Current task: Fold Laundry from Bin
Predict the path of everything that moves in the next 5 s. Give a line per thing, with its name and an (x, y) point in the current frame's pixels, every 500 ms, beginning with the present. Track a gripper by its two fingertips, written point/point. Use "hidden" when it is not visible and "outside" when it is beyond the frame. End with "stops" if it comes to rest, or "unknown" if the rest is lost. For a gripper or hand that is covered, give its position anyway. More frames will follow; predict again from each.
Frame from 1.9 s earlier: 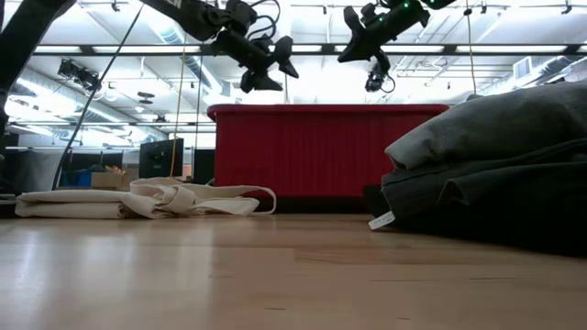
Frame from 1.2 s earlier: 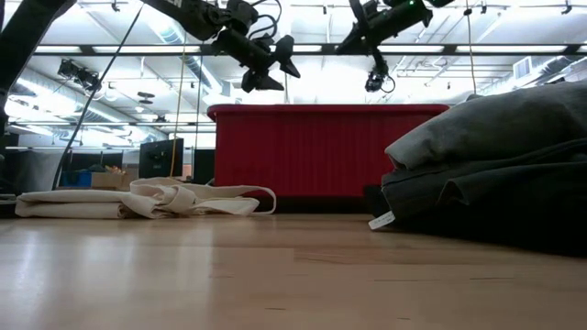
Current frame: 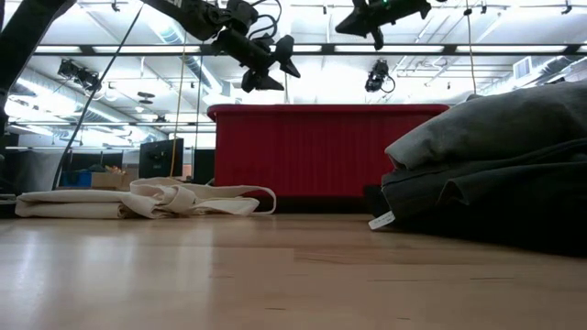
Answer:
robot's left gripper: (285, 89)/(301, 77) (290, 80)/(305, 63) (296, 75)/(310, 56) (308, 64)/(322, 44) (305, 58)/(315, 38) (302, 49)/(309, 33) (264, 49)/(273, 39) (267, 67)/(277, 57) (265, 68)/(275, 59) (257, 67)/(267, 59) (244, 51)/(254, 43)
robot's right gripper: (334, 29)/(335, 31) (333, 29)/(334, 30) (332, 31)/(332, 33) (333, 34)/(333, 35) (334, 24)/(335, 25) (335, 34)/(335, 35) (330, 109)/(335, 111) (348, 164)/(366, 161) (352, 189)/(369, 186) (366, 189)/(368, 188) (357, 142)/(358, 142)

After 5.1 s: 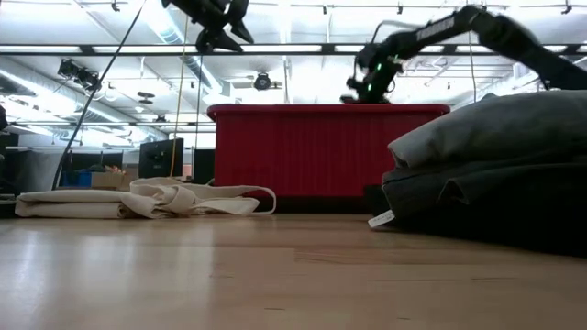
blue plaid pants: hidden (332, 86) (323, 44) (319, 25) (310, 32) (278, 108) (246, 183) (246, 184) (245, 187) (235, 190) (195, 145)
robot's left gripper: (244, 52)/(254, 44) (240, 34)/(250, 25) outside outside outside outside outside (130, 117)/(104, 107) (169, 161)/(150, 157) (147, 224)/(134, 225) (181, 32)/(180, 30)
robot's right gripper: (354, 129)/(355, 129) (338, 43)/(339, 44) outside outside outside (227, 1)/(236, 20) (266, 25)/(282, 47) outside/(280, 19) outside/(279, 15) outside/(278, 14) outside

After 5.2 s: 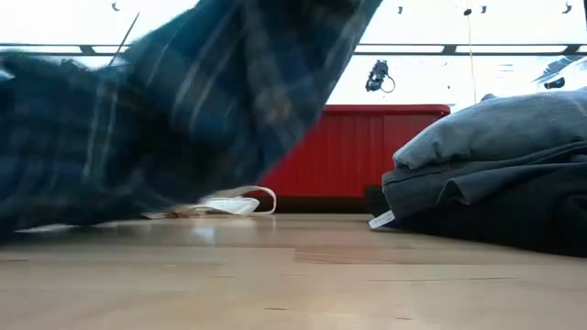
blue plaid pants: (172, 115) (222, 147) (220, 149) (220, 147) (221, 146) (219, 144) (217, 141) (214, 144) (211, 149) stops

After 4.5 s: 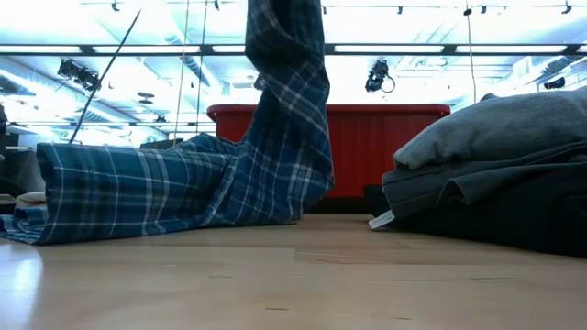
blue plaid pants: (212, 151) (210, 151) (208, 149) (204, 145) (201, 142) (196, 141) (192, 142) (204, 141) (245, 146) (283, 145) (297, 145)

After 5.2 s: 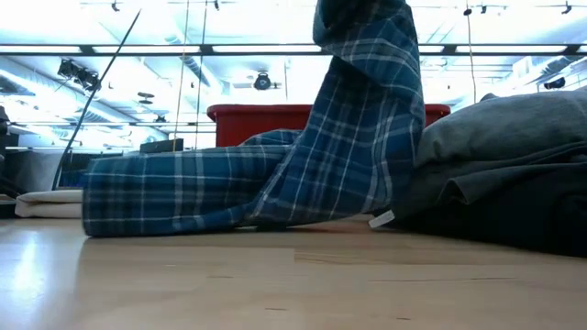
blue plaid pants: (300, 147) (301, 142) (306, 143) (311, 142) (250, 114) (218, 99) (209, 101) (185, 104) (141, 113) (239, 130) (315, 129)

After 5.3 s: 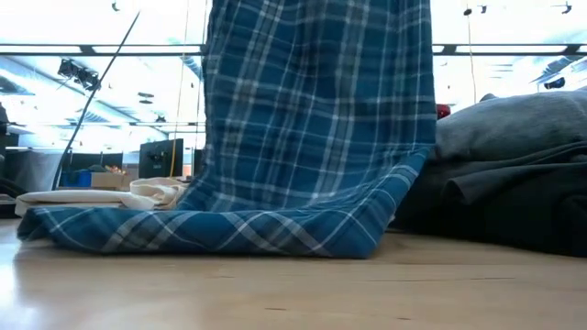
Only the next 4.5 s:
blue plaid pants: (295, 130) (274, 119) (253, 108) (231, 99) (239, 102) (259, 108) (269, 107) (272, 108) (244, 119) (216, 130)

